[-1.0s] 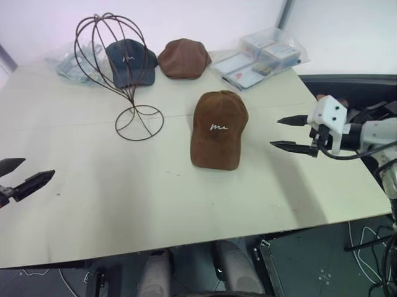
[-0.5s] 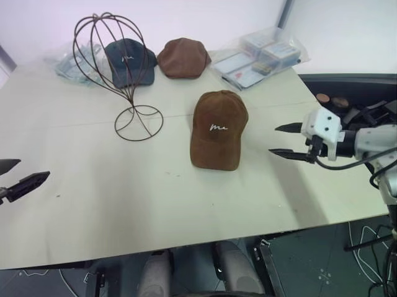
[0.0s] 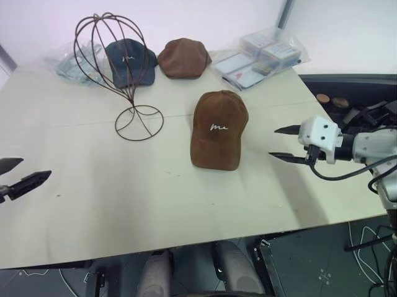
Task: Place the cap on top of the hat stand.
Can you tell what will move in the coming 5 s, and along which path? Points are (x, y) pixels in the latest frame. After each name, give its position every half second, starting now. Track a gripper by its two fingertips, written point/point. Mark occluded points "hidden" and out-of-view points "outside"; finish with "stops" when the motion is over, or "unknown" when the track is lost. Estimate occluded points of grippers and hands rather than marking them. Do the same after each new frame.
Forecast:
brown baseball cap with white lettering: (218, 130) (218, 130) (218, 130) (218, 130) (216, 130) (207, 127) (196, 127) (225, 15) (191, 6) hidden hidden
left gripper: (24, 159)/(51, 171) (33, 156)/(59, 169) (37, 155)/(63, 168) (39, 155)/(66, 167) (34, 152)/(62, 164) (29, 149)/(58, 160) (24, 150)/(54, 160) (21, 118)/(50, 132) (8, 102)/(32, 114) (0, 95)/(19, 106) (0, 88)/(21, 99)
right gripper: (274, 131)/(268, 153) (257, 149)/(255, 171) (236, 159)/(232, 179) (228, 158)/(224, 175) (229, 156)/(227, 171) (221, 158)/(220, 163) (219, 153)/(218, 157) (247, 53)/(244, 55) (224, 20)/(216, 21) (190, 4)/(181, 5) (149, 25)/(142, 27)

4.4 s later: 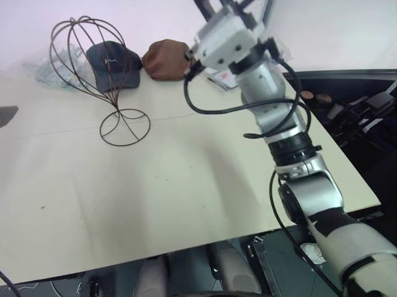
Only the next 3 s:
brown baseball cap with white lettering: hidden hidden hidden (78, 35) (87, 49) (96, 63) (99, 70)
left gripper: (0, 96)/(19, 107) (0, 90)/(21, 101) (0, 84)/(23, 94) (0, 80)/(27, 91) (0, 84)/(28, 95) (4, 91)/(33, 103) (9, 108)/(38, 118)
right gripper: (198, 0)/(189, 0) (157, 21)/(150, 23) (115, 42)/(110, 46) (90, 69)/(88, 74) (94, 82)/(92, 88) (129, 108)/(123, 125) (177, 121)/(166, 145)

